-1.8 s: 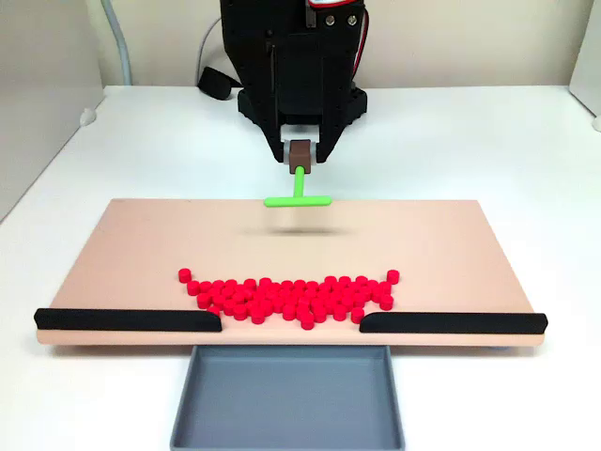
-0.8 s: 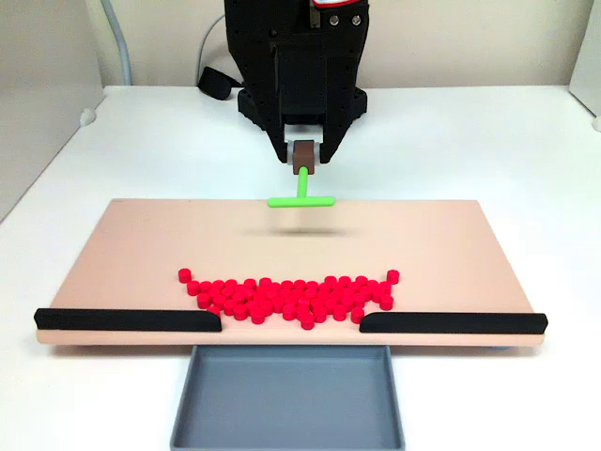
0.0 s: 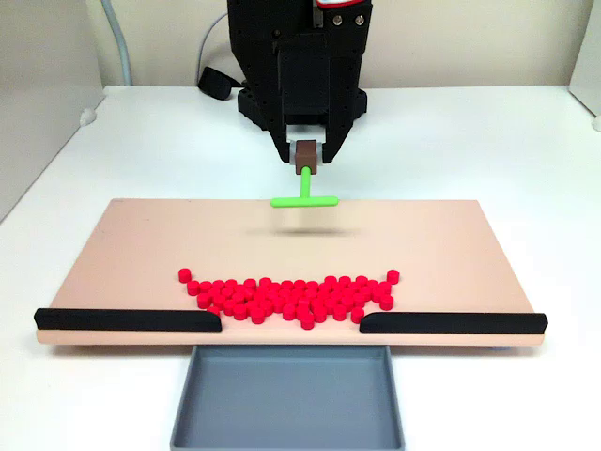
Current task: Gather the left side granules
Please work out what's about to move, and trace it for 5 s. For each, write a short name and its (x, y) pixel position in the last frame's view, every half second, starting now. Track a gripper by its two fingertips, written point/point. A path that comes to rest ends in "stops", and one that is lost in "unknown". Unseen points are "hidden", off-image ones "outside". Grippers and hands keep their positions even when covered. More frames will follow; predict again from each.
green T-shaped pusher with brown handle: (305, 176) (306, 173) (312, 173) (340, 169) (369, 166) (396, 171) (423, 181) (450, 191) (482, 226) (460, 245) (461, 251)
black robot gripper: (288, 161)/(323, 161) (289, 158)/(324, 159) (294, 158)/(330, 158) (332, 152)/(365, 156) (369, 146)/(400, 155) (404, 149)/(433, 161) (437, 157)/(464, 174) (470, 165)/(495, 186) (506, 202)/(527, 225) (484, 223)/(502, 248) (486, 229)/(504, 255)

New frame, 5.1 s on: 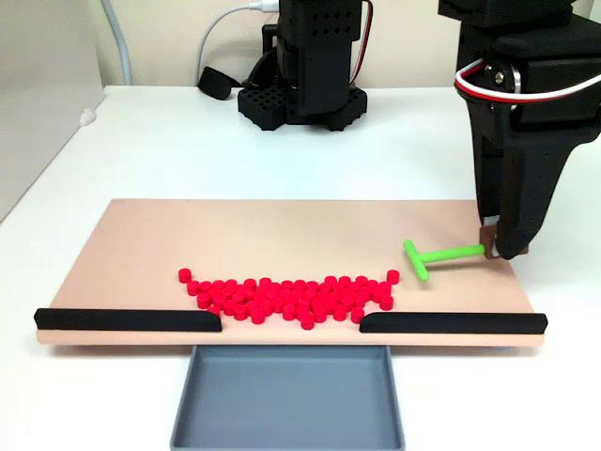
green T-shaped pusher with brown handle: (463, 252) (461, 259) (464, 267) (465, 270) (456, 275) (433, 280) (417, 283) (405, 285) (402, 286) (399, 286) (394, 285)
pile of red granules: (291, 297) (291, 297) (291, 297) (291, 297) (291, 297) (290, 297) (287, 297) (284, 297) (284, 297) stops
red cylindrical granule: (307, 322) (307, 322) (307, 322) (307, 322) (307, 322) (307, 322) (306, 323) (305, 324) (304, 324) (304, 325) (303, 384)
red cylindrical granule: (339, 314) (339, 314) (339, 314) (339, 314) (339, 314) (339, 314) (334, 319) (329, 323) (329, 323) (327, 325) (316, 412)
red cylindrical granule: (357, 316) (357, 316) (357, 316) (357, 316) (357, 316) (357, 316) (353, 319) (349, 323) (348, 325) (347, 327) (342, 385)
black robot gripper: (487, 229)/(505, 256) (485, 237)/(502, 264) (489, 245)/(508, 273) (491, 248)/(510, 277) (482, 253)/(501, 283) (459, 258)/(478, 288) (443, 261)/(461, 292) (431, 263)/(449, 295) (428, 263)/(446, 295) (425, 264)/(443, 296) (421, 262)/(438, 294)

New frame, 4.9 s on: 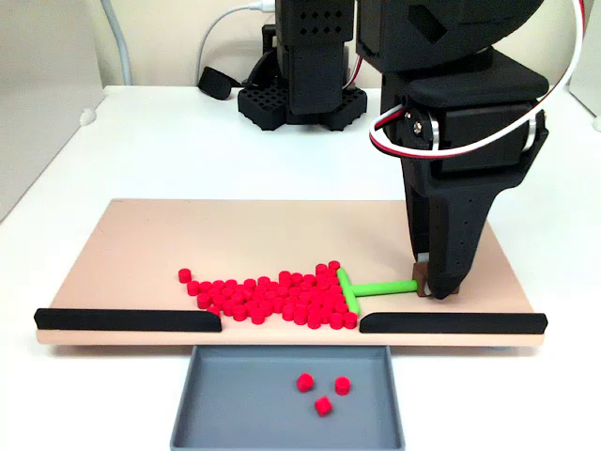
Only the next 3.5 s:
green T-shaped pusher with brown handle: (394, 287) (393, 277) (446, 187) (389, 163) (333, 139) (293, 120) (289, 121) (286, 122)
red cylindrical granule: (304, 382) (296, 392) stops
red cylindrical granule: (323, 406) (290, 439) (300, 432) stops
black robot gripper: (421, 264)/(439, 296) (421, 256)/(436, 288) (472, 168)/(491, 192) (400, 147)/(426, 163) (327, 127)/(360, 134) (274, 110)/(314, 111) (272, 110)/(311, 111) (269, 111)/(308, 112)

